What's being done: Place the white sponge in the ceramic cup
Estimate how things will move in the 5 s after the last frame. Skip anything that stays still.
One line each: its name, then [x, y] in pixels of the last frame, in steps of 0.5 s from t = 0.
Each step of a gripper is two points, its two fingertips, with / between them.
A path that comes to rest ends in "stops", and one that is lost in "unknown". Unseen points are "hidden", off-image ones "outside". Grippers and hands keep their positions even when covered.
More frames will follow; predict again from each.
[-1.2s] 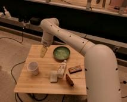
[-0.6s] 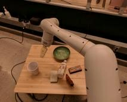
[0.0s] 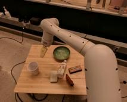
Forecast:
robot's right gripper: [49, 49]/[44, 59] [49, 49]/[44, 59] [49, 49]/[44, 59] [49, 49]/[44, 59] [49, 49]/[44, 59] [56, 52]/[48, 60] [57, 52]/[49, 60] [60, 51]/[50, 58] [60, 51]/[50, 58] [61, 53]/[51, 60] [62, 59]/[51, 66]

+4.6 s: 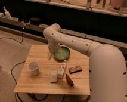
white sponge: [54, 77] [54, 77] [54, 77] [54, 77] [54, 77] [54, 77] [54, 76] [53, 76] [52, 75] [51, 68] [45, 59]
robot's right gripper: [62, 54]/[51, 61] [62, 59]/[51, 66] [62, 59]/[51, 66] [61, 64]/[50, 70] [58, 68]/[48, 76] [60, 70]/[50, 77] [59, 73]/[48, 80] [57, 76]/[49, 80] [55, 75]/[50, 78] [55, 66]/[49, 69] [49, 57]/[44, 61]

